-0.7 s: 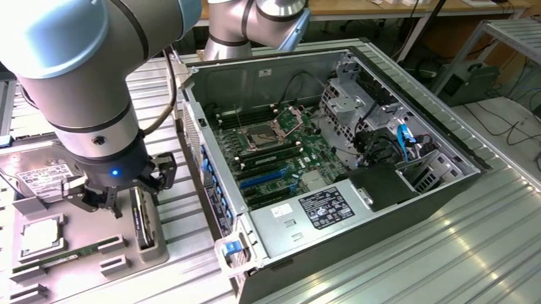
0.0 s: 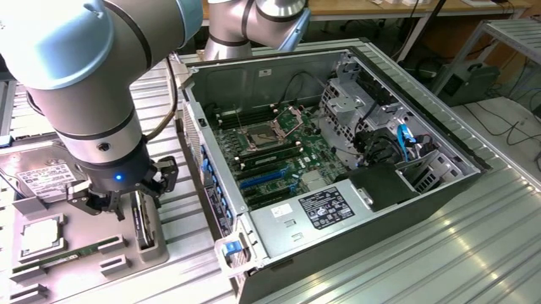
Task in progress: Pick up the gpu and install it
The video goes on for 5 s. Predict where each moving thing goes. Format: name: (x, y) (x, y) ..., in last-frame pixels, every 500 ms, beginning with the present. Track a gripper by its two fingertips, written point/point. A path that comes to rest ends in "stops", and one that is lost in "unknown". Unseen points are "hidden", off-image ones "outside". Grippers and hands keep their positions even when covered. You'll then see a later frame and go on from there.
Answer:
graphics card: (141, 218) (141, 218) (141, 218) (141, 218) (141, 218) (141, 218) (141, 218) (141, 217) (139, 212) (136, 207) (134, 203)
gripper: (156, 205)/(124, 216) (156, 203)/(124, 214) (156, 204)/(124, 214) (153, 205)/(128, 213) (147, 208)/(135, 212) (147, 208)/(135, 212) (147, 208)/(135, 212) (146, 207)/(134, 211) (145, 203)/(132, 207) (142, 197)/(130, 201) (140, 191)/(127, 195)

